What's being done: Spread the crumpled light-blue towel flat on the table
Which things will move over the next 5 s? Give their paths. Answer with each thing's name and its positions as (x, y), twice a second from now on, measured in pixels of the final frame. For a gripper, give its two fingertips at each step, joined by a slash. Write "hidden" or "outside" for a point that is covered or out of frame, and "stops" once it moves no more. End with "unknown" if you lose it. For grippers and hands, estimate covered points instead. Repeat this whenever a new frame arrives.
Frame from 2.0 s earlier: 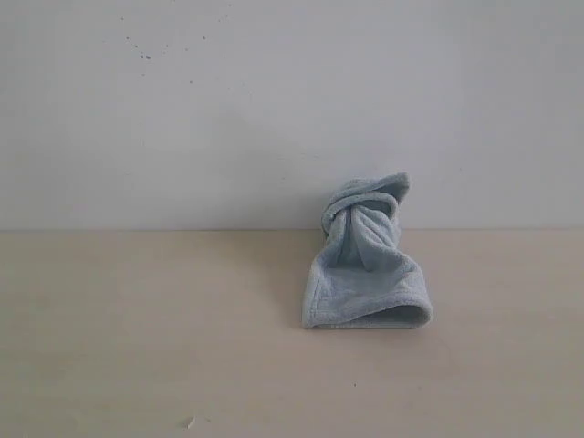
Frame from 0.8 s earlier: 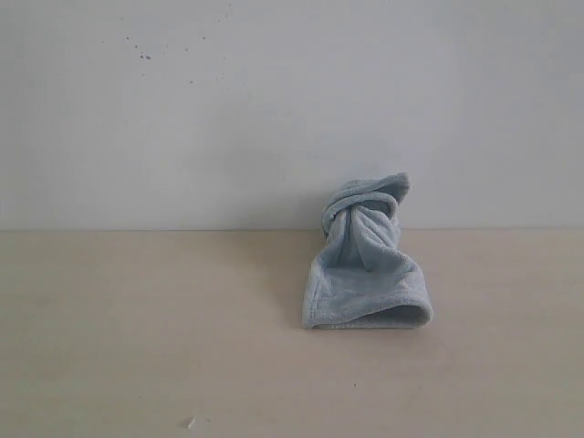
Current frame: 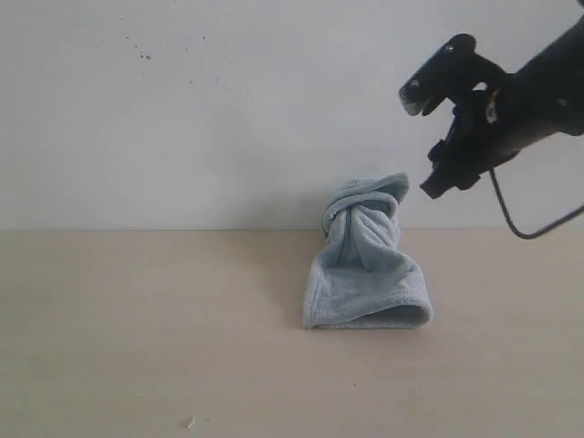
light-blue towel: (366, 265) (366, 265) (366, 265) (377, 269) (404, 305) (431, 372) (463, 400) (452, 405) (443, 365) (401, 345) (342, 338)
robot's right gripper: (438, 169)/(474, 132) (398, 191)/(423, 161) (387, 193)/(406, 172) (405, 180)/(406, 179) (466, 241)/(468, 240) (487, 370)/(489, 369) (539, 362)/(541, 361) (532, 365)/(534, 364) (442, 255)/(444, 254) (393, 230)/(395, 229) (322, 215)/(324, 214)

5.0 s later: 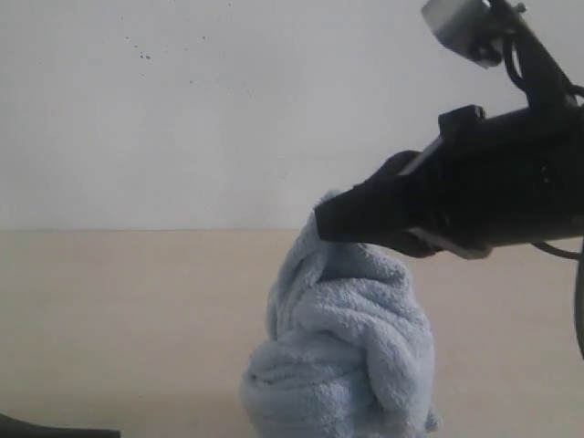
light-blue towel: (342, 338) (306, 323) (270, 309) (250, 312) (246, 318) (253, 301) (256, 291) (259, 296) (241, 294) (235, 302) (275, 324)
robot's left gripper: outside (210, 373)/(224, 430) (203, 344)/(226, 394) (165, 299)/(189, 358) (160, 303)/(176, 377) (208, 337)/(216, 374) (227, 311)/(242, 357) (242, 309)/(262, 371) (245, 320)/(265, 371) (245, 334)/(251, 347) (259, 368)/(261, 373)
robot's right gripper: (322, 215)/(324, 214) (228, 214)/(230, 214) (213, 196)/(215, 196) (213, 193)/(215, 193) (212, 194)/(214, 194) (209, 186)/(210, 186) (206, 183)/(208, 183) (200, 181)/(202, 182) (143, 209)/(145, 209) (148, 239)/(150, 239) (200, 201)/(202, 201)

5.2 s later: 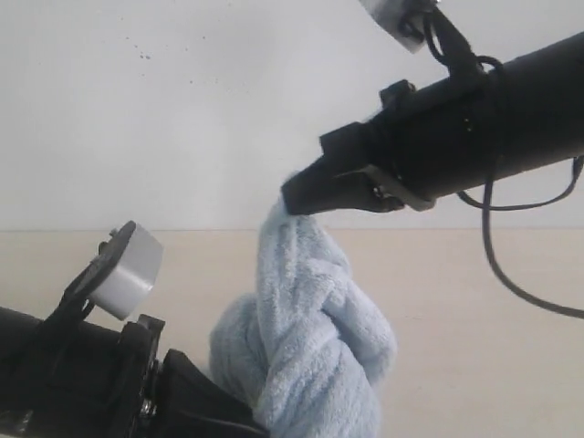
light-blue towel: (303, 336) (363, 368) (407, 374) (406, 378) (394, 398) (406, 409) (406, 409) (333, 379) (232, 318) (101, 312) (124, 306)
robot's left gripper: (262, 436)/outside outside outside (177, 339)/(202, 383) (237, 333)/(263, 370) (251, 354)/(276, 386) (254, 370)/(271, 394) (229, 219)/(233, 223) (14, 17)/(21, 21) outside (74, 33)/(81, 38)
robot's right gripper: (290, 197)/(291, 197) (429, 217)/(430, 216) (472, 229)/(474, 228) (487, 240)/(488, 240) outside outside outside outside (515, 412)/(550, 389) (464, 412)/(495, 388) outside/(361, 416)

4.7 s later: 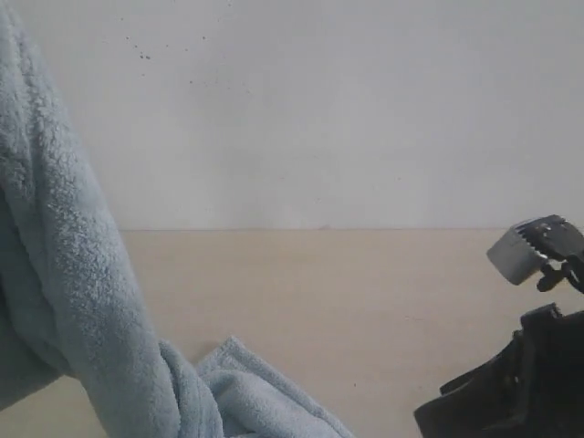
light-blue towel: (99, 306) (141, 306) (105, 328) (177, 362) (248, 395) (263, 402) stops
robot's left gripper: outside (111, 56)/(118, 62) (25, 108)/(31, 115) outside outside (55, 385)/outside outside outside outside outside outside
robot's right gripper: (422, 424)/(448, 399) outside/(298, 434) outside (367, 327)/(392, 324) (356, 339)/(380, 336) (355, 344)/(379, 341) (346, 324)/(369, 323) (342, 324)/(365, 322) (338, 302)/(361, 301) (347, 313)/(369, 309) (312, 339)/(334, 331)

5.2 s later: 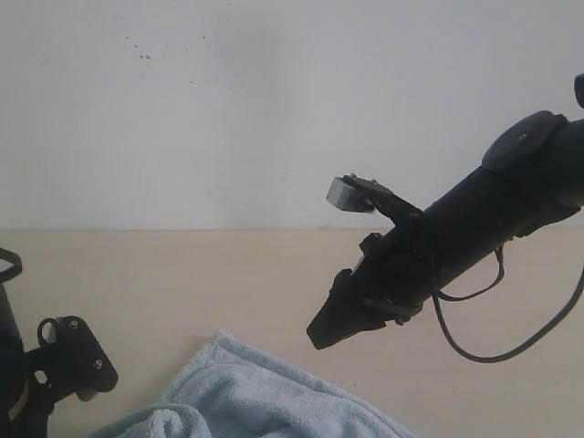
light-blue towel: (261, 402) (261, 402) (261, 402) (253, 403) (231, 402) (209, 400) (236, 400) (238, 396) (225, 391) (212, 386) (229, 381)
robot's left gripper: outside outside outside outside outside/(1, 331) outside outside outside outside outside outside
robot's right gripper: (311, 340)/(333, 332) (312, 338)/(333, 329) (312, 338)/(334, 329) (312, 338)/(334, 329) (310, 339)/(332, 330) (299, 346)/(321, 336) outside/(283, 418) outside outside outside/(198, 418) (208, 312)/(232, 297)

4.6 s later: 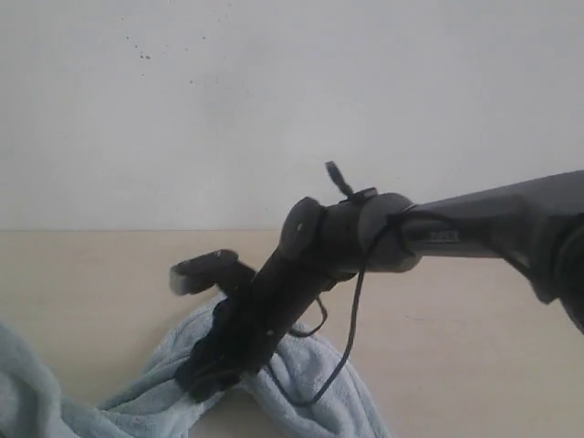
light-blue towel: (210, 383) (233, 381) (252, 379) (252, 379) (252, 379) (252, 379) (252, 379) (251, 379) (248, 379) stops
robot's left gripper: outside outside outside outside outside outside outside outside outside outside outside/(3, 422)
robot's right gripper: (190, 398)/(217, 379) (206, 312)/(230, 296) (221, 344)/(244, 324) (204, 328)/(229, 309) (203, 331)/(227, 312) (203, 336)/(227, 316) (203, 336)/(227, 316) (191, 330)/(216, 312) (193, 335)/(217, 316) (217, 340)/(239, 318) (215, 350)/(238, 328)

